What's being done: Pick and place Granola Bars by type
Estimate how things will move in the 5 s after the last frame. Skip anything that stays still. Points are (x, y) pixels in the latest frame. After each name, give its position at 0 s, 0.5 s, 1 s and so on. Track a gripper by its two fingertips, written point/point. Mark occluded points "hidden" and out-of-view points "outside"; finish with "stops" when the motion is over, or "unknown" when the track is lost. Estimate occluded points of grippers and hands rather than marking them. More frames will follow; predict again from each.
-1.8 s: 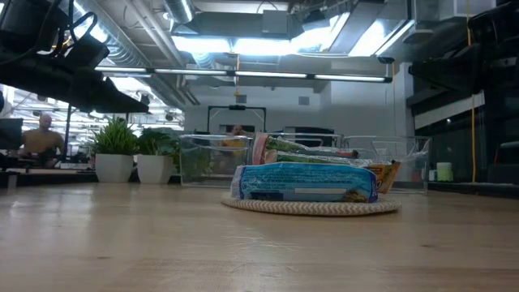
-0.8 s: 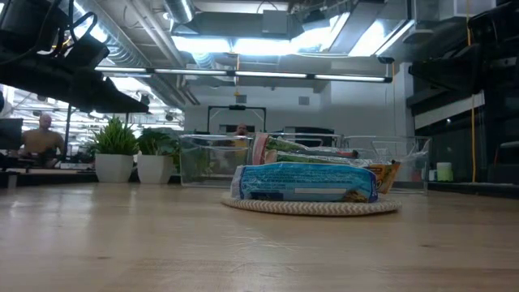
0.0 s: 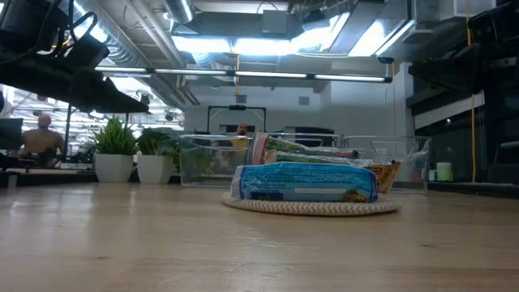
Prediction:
robot's right gripper: (411, 70)/(409, 70) (411, 70)/(409, 70) (411, 70)/(409, 70) (411, 70)/(409, 70) (411, 64)/(409, 65) (406, 56)/(397, 65) (355, 75)/(346, 84) (349, 134)/(339, 135) (367, 152)/(354, 151) (361, 176)/(348, 172) (355, 174)/(349, 172)

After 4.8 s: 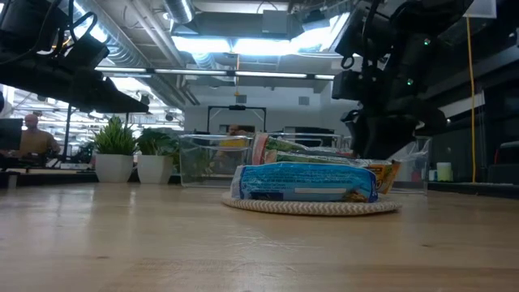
teal granola bar with red ends: (315, 157) (315, 157) (312, 142) (292, 76) (288, 55) (293, 44) (326, 49) (344, 81) (367, 131) (369, 152) (371, 157)
robot's right gripper: (357, 175)/(347, 172) (352, 173)/(352, 173) (353, 151)/(353, 151) (331, 80)/(331, 80) (329, 66)/(329, 66) (329, 55)/(329, 56) (362, 37)/(362, 37) (373, 75)/(374, 75) (392, 123)/(393, 123) (390, 145)/(390, 145) (390, 150)/(390, 150)

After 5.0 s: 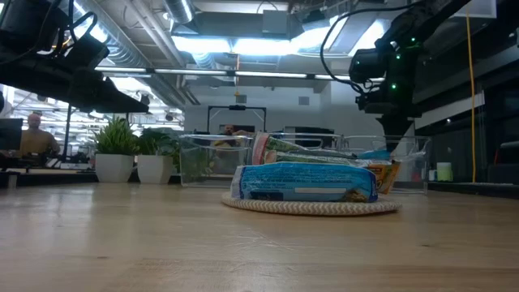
teal granola bar with red ends: (371, 157) (381, 183) stops
robot's right gripper: (390, 150)/(390, 150) (386, 150)/(390, 149) (359, 125)/(363, 125) (344, 99)/(343, 102) (358, 68)/(349, 74) (347, 34)/(324, 47) (326, 101)/(308, 105) (328, 130)/(317, 131) (351, 145)/(339, 147) (349, 148)/(340, 149) (348, 163)/(339, 163)

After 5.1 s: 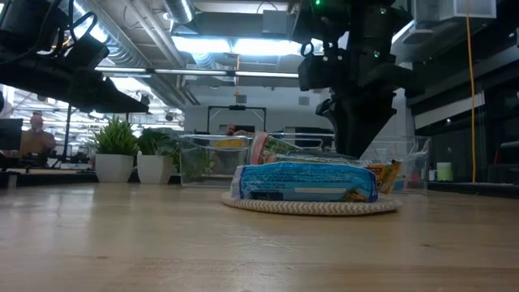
green and red granola bar: (301, 157) (301, 157) (308, 128) (309, 41) (334, 43) (350, 41) (366, 87) (375, 128) (379, 156) (384, 167) (384, 173)
robot's right gripper: (347, 163)/(339, 163) (344, 163)/(343, 163) (352, 135)/(352, 135) (351, 46)/(350, 46) (371, 42)/(371, 43) (379, 36)/(379, 36) (395, 83)/(395, 83) (403, 125)/(404, 125) (401, 150)/(401, 150) stops

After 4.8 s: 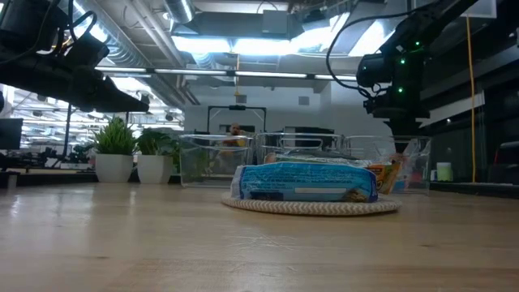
silver and green granola bar: (322, 163) (322, 163) (322, 163) (322, 163) (322, 163) (322, 163) (322, 163) (322, 163) (322, 163) (319, 123) (316, 72)
robot's right gripper: (399, 152)/(401, 151) (384, 142)/(388, 141) (361, 121)/(363, 121) (354, 101)/(352, 102) (381, 77)/(373, 80) (387, 52)/(374, 57) (387, 110)/(360, 112) (362, 145)/(336, 140) (359, 159)/(337, 156) (352, 167)/(340, 165) (347, 152)/(346, 152)

